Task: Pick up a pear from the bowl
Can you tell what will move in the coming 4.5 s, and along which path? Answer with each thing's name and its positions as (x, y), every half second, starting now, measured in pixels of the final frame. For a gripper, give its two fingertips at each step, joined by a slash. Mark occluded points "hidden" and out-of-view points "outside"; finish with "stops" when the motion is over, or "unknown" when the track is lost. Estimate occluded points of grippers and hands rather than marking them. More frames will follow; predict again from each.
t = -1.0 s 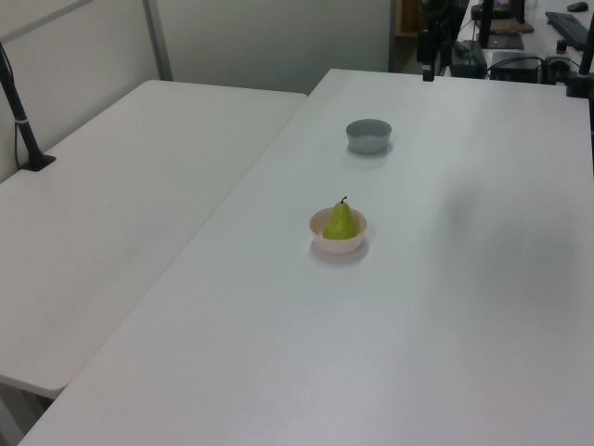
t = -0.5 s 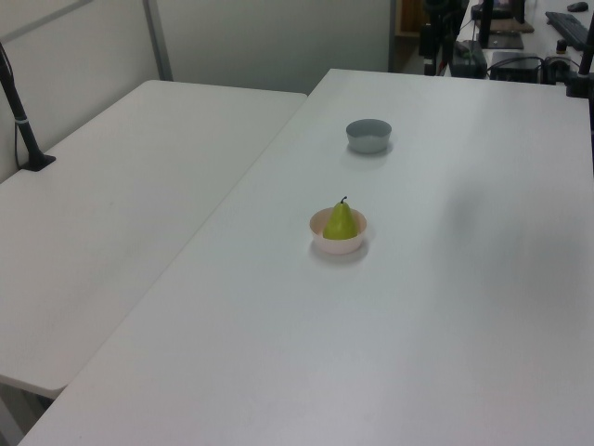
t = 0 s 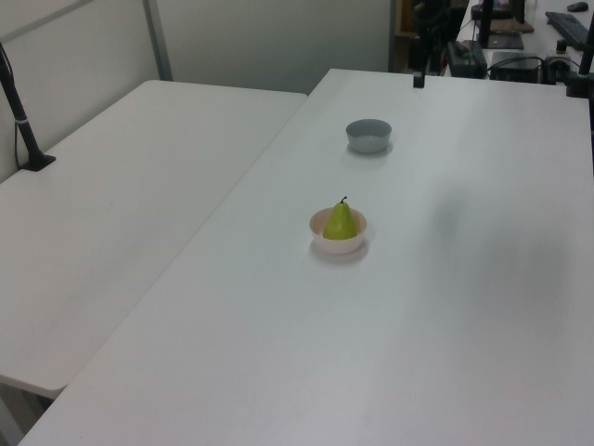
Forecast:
green pear: (340, 226) (340, 226) (340, 226) (340, 226) (340, 226) (339, 216) (338, 179) (374, 130) (402, 130) (398, 156)
gripper: (434, 73)/(419, 89) (386, 105)/(374, 124) (346, 159)/(333, 182) (344, 197)/(332, 222) (347, 213)/(337, 238) (344, 213)/(337, 234) (342, 166)/(333, 185) (381, 118)/(371, 133) (407, 124)/(398, 139) (401, 157)/(392, 173)

